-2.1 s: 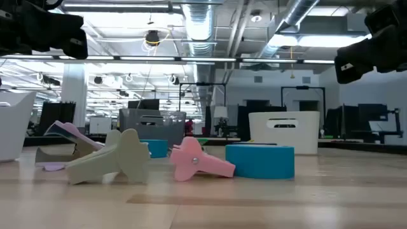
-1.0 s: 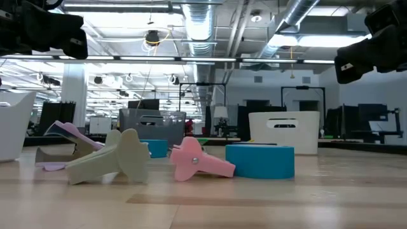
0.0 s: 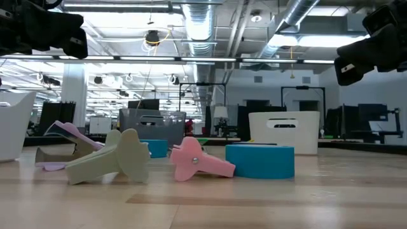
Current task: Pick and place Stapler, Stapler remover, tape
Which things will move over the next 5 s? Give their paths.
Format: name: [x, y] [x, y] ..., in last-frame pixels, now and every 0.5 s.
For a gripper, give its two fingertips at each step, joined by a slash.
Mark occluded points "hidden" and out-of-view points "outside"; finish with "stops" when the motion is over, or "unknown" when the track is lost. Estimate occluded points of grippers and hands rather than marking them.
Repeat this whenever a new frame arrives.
robot's left gripper: [81, 20]/[81, 19] [81, 18]/[81, 18] [81, 17]/[81, 17] [83, 14]/[83, 14] [105, 24]/[105, 24] [131, 65]/[130, 65] [146, 82]/[146, 82] [148, 91]/[148, 91] [151, 100]/[151, 100] [160, 108]/[152, 110] [164, 138]/[156, 143]
robot's right gripper: [339, 51]/[339, 51] [339, 52]/[339, 52] [339, 51]/[339, 51] [337, 38]/[337, 38] [322, 23]/[322, 23] [300, 58]/[300, 58] [290, 58]/[290, 58] [289, 61]/[289, 61] stops

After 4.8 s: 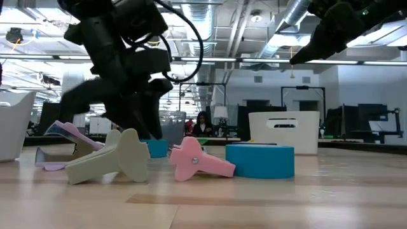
blue tape roll: [151, 148] [156, 148] [156, 148] [157, 143] [161, 118] [149, 89] [77, 41] hidden hidden hidden hidden
robot's left gripper: [159, 139]/[150, 143] [171, 132]/[165, 137] [170, 138]/[164, 140] [164, 156]/[158, 159] [165, 144]/[164, 144] [169, 88]/[169, 88] [104, 54]/[103, 52] outside outside outside outside

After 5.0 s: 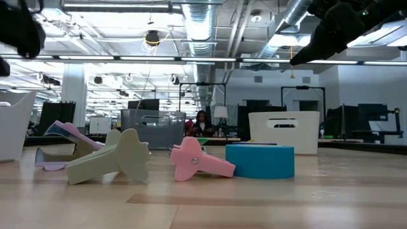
robot's left gripper: outside [49, 60]/[49, 59] [126, 60]/[125, 60] [141, 98]/[141, 98] [138, 118]/[128, 117] [138, 119]/[126, 117] [137, 130]/[125, 129] [133, 147]/[122, 148] [130, 146]/[126, 146] [149, 101]/[147, 100] [161, 78]/[162, 78]

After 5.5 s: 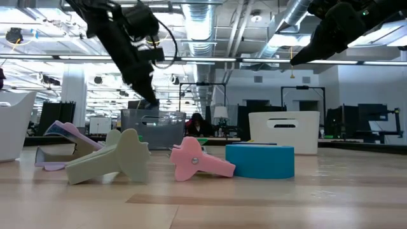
dark blue staple remover: [151, 105] [149, 135] [149, 139] stops
robot's left gripper: [155, 105]/[155, 106] [150, 130]/[150, 131] [151, 129]/[152, 130] [152, 129]/[153, 130] [158, 111]/[158, 111] [133, 68]/[133, 68] [110, 70]/[110, 70] [120, 82]/[120, 82] [105, 93]/[105, 93] [72, 87]/[72, 87] [106, 99]/[108, 94]
robot's right gripper: [291, 63]/[291, 63] [291, 64]/[291, 64] [292, 64]/[292, 64] [292, 64]/[292, 64] [291, 63]/[291, 63] [293, 66]/[293, 66] [293, 67]/[293, 67] [295, 70]/[295, 70] [295, 70]/[295, 70] [298, 74]/[298, 74] [298, 74]/[298, 74]

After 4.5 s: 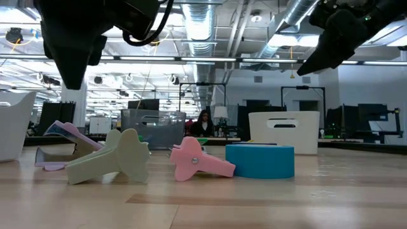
lilac stapler: [71, 148] [71, 148] [71, 148] [43, 149] [31, 149] [31, 146] [97, 128] [182, 93] [203, 67] [194, 49] [187, 36]
robot's left gripper: [72, 87]/[72, 87] [106, 99]/[108, 94] [85, 138]/[87, 134] [78, 155]/[81, 150] [56, 161]/[59, 156] [58, 159]/[59, 158] [121, 139]/[122, 138] [206, 96]/[207, 96] [244, 50]/[244, 50] [224, 29]/[224, 28] [197, 26]/[196, 25]
robot's right gripper: [298, 74]/[298, 74] [298, 74]/[298, 74] [299, 75]/[299, 75] [299, 75]/[299, 75] [299, 75]/[299, 75] [299, 75]/[299, 75] [299, 75]/[299, 75] [298, 75]/[298, 75] [289, 64]/[289, 64] [263, 45]/[263, 45] [234, 50]/[234, 50]

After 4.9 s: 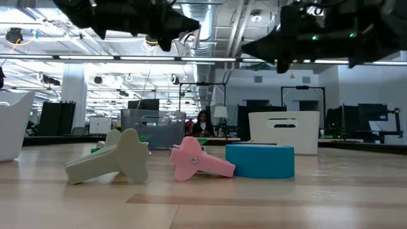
lilac stapler: [187, 35] [186, 39] [185, 47] [185, 47] [185, 45] [186, 43] [186, 43] [187, 60] [193, 141] [195, 145] [196, 149]
robot's left gripper: [198, 26]/[198, 25] [196, 29]/[195, 28] [194, 37]/[194, 36] [194, 37]/[194, 36] [194, 34]/[194, 33] [195, 33]/[195, 32] [195, 33]/[195, 32] [195, 33]/[194, 32] [195, 34]/[194, 30] [194, 35]/[194, 34] [193, 39]/[193, 38]
robot's right gripper: [240, 49]/[240, 49] [213, 48]/[213, 48] [199, 44]/[202, 49] [197, 40]/[200, 47] [197, 39]/[200, 46] [194, 35]/[197, 42] [195, 36]/[197, 41] [196, 37]/[196, 37] [196, 37]/[196, 37] [200, 71]/[200, 71] [214, 100]/[214, 100]

